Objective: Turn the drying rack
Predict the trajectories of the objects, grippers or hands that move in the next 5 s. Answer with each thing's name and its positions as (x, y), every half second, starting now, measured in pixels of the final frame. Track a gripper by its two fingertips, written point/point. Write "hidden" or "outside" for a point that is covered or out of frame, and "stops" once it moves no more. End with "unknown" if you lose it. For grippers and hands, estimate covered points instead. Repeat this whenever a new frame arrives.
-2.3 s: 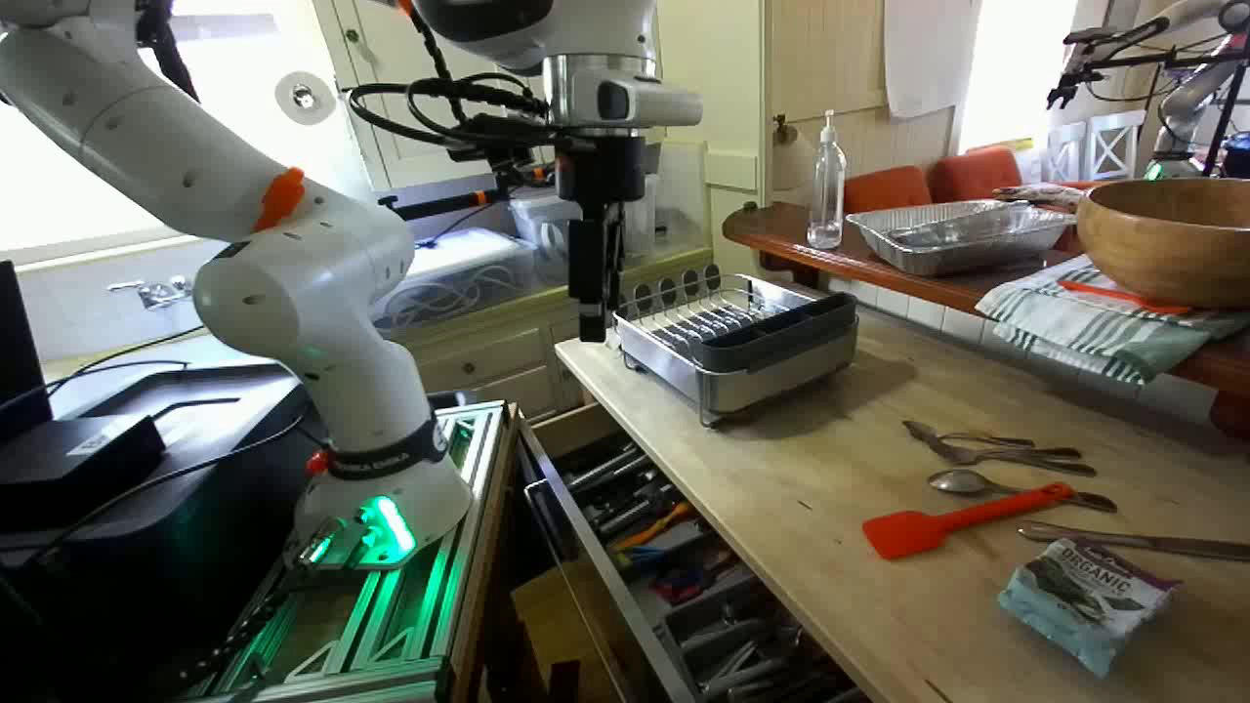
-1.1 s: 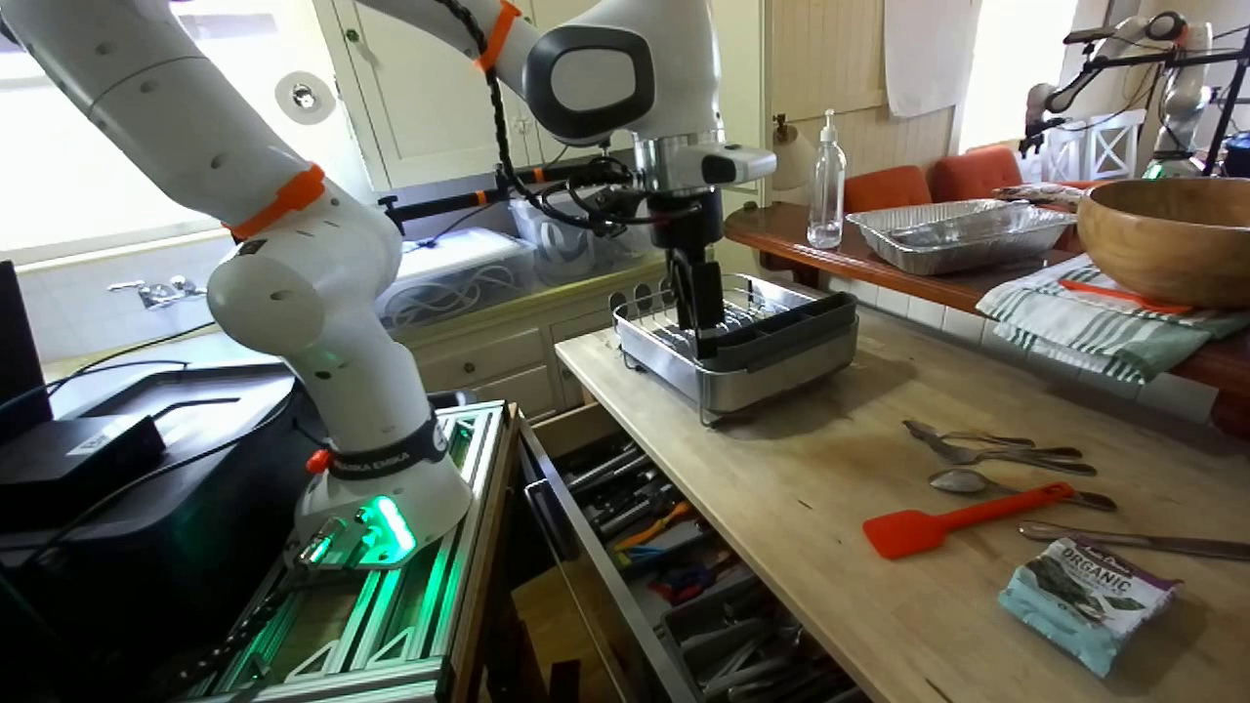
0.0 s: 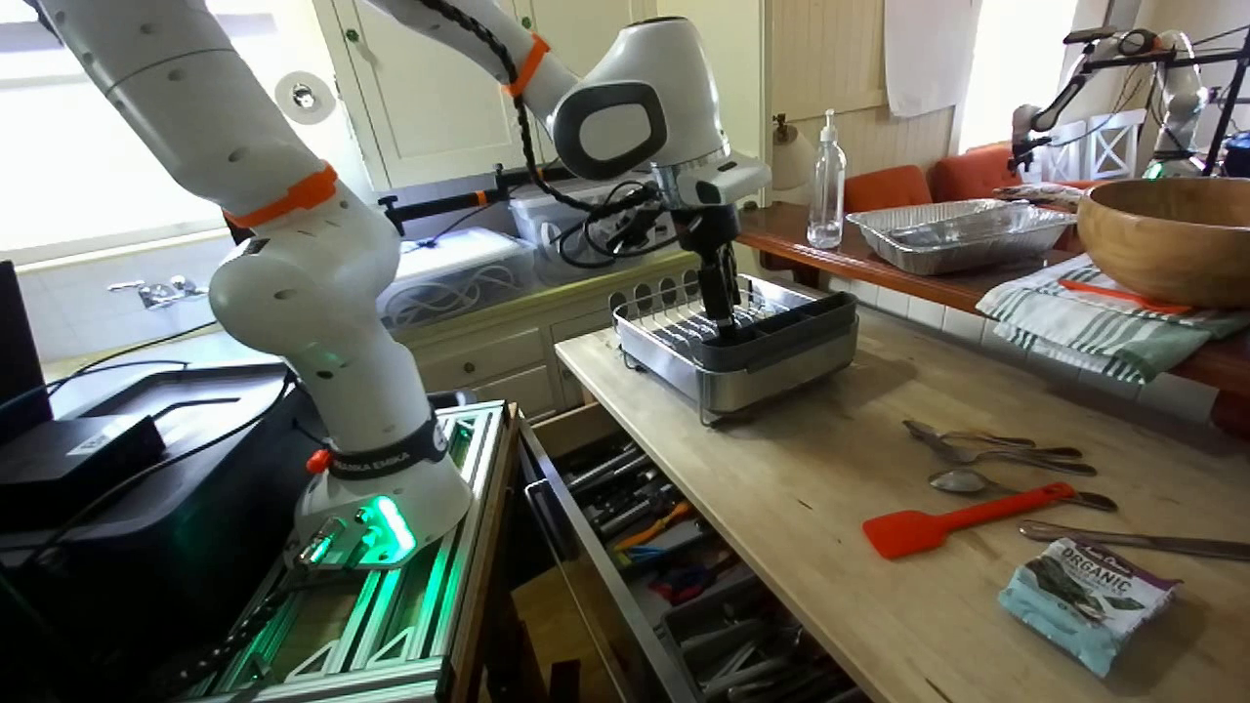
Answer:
leaf-patterned cushion: (1047, 197) (1047, 197) (1047, 197) (1047, 197) (1047, 197) (1050, 194) (1055, 186) (1057, 170) (1053, 154) (1047, 145) (1034, 133)
gripper: (731, 339)/(732, 308) (704, 324)/(713, 285) (702, 322)/(710, 282) (689, 324)/(699, 285) (678, 339)/(687, 301) (673, 353)/(680, 319) (661, 359)/(668, 328) (671, 368)/(677, 338) (684, 375)/(688, 349) (683, 379)/(685, 369) (689, 381)/(691, 372)

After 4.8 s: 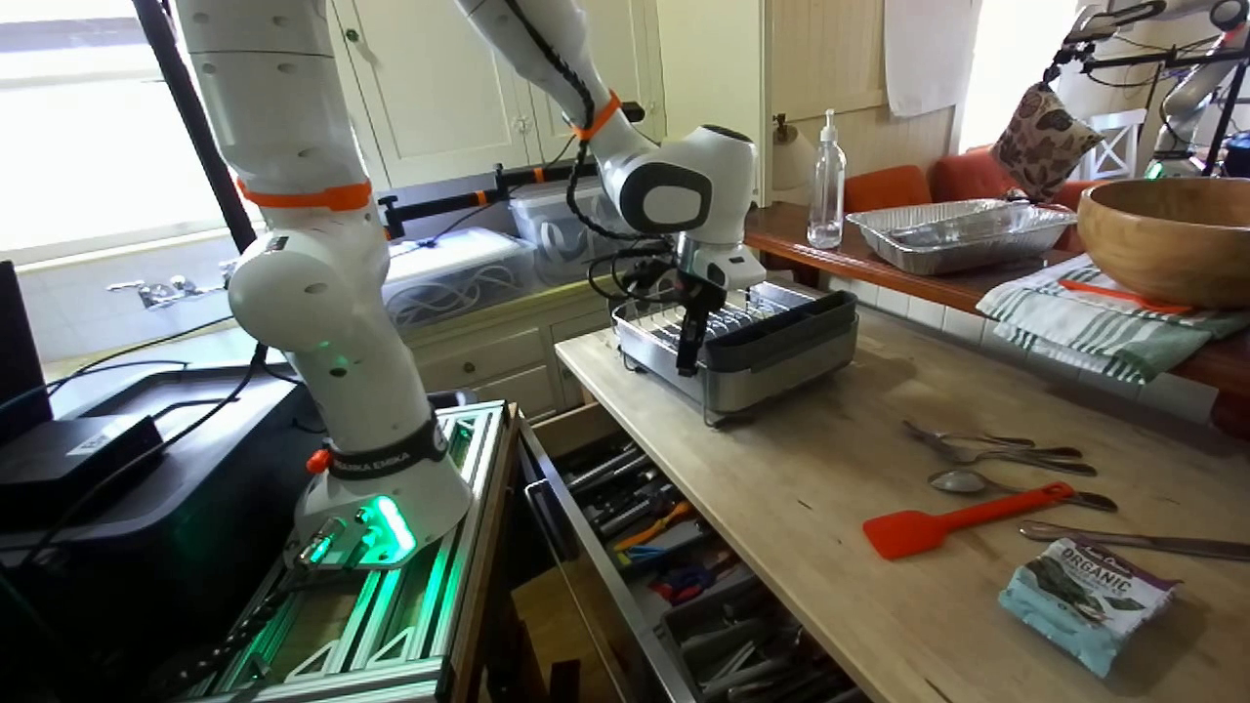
grey metal drying rack: (736, 344) (734, 348) (734, 353) (730, 356) (725, 358) (723, 359) (724, 360) (730, 366) (741, 371) (748, 372) (753, 372)
leaf-patterned cushion: (1043, 143) (1022, 119) (1027, 113) (1015, 128) (1003, 143) (992, 157) (984, 169) (981, 175) (975, 184) (967, 186) (956, 184)
gripper: (685, 379)/(687, 370) (698, 386)/(699, 377) (723, 396)/(721, 386) (751, 398)/(745, 389) (780, 396)/(771, 387) (781, 396)/(772, 387) (782, 397)/(772, 389) (801, 401)/(788, 394) (831, 400)/(815, 394) (850, 390)/(832, 386) (871, 383)/(853, 381)

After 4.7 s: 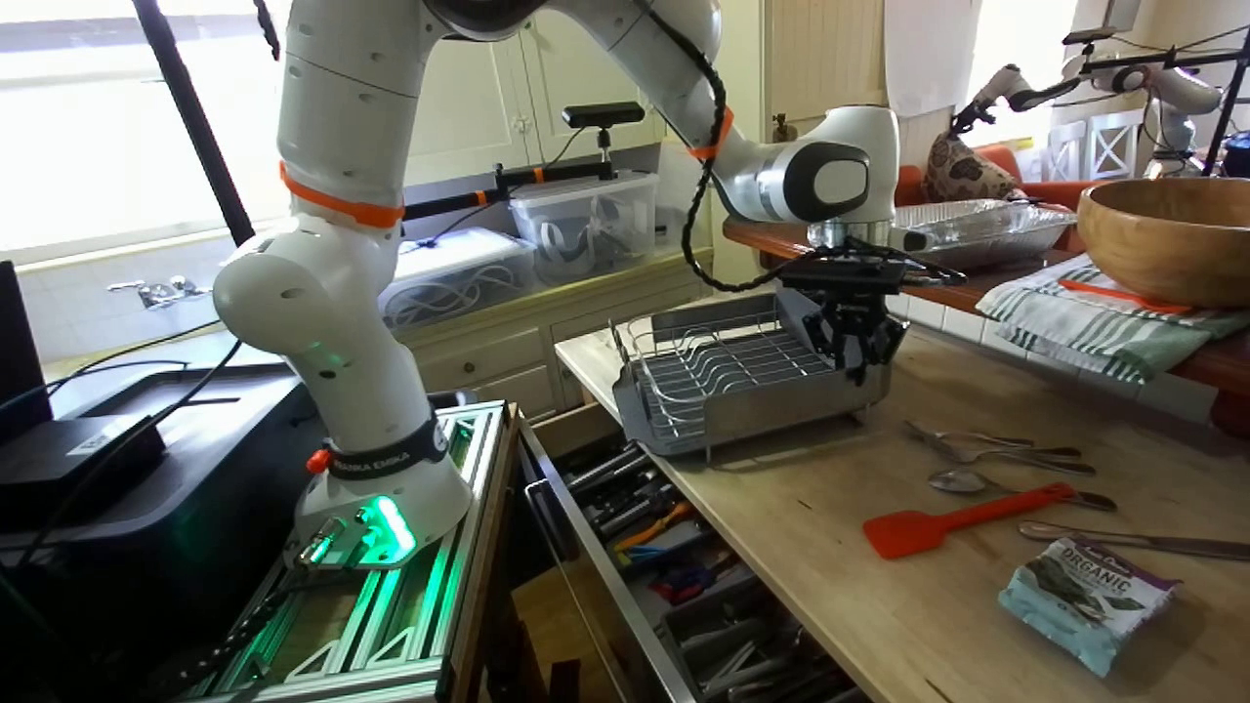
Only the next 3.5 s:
leaf-patterned cushion: (963, 186) (950, 182) (935, 181) (929, 188) stops
gripper: (861, 387)/(842, 384) (880, 379)/(861, 378) (888, 369)/(869, 369) (896, 360)/(866, 361) (906, 330)/(845, 333) (895, 304)/(836, 304) (865, 283)/(813, 276) (846, 272)/(797, 263)

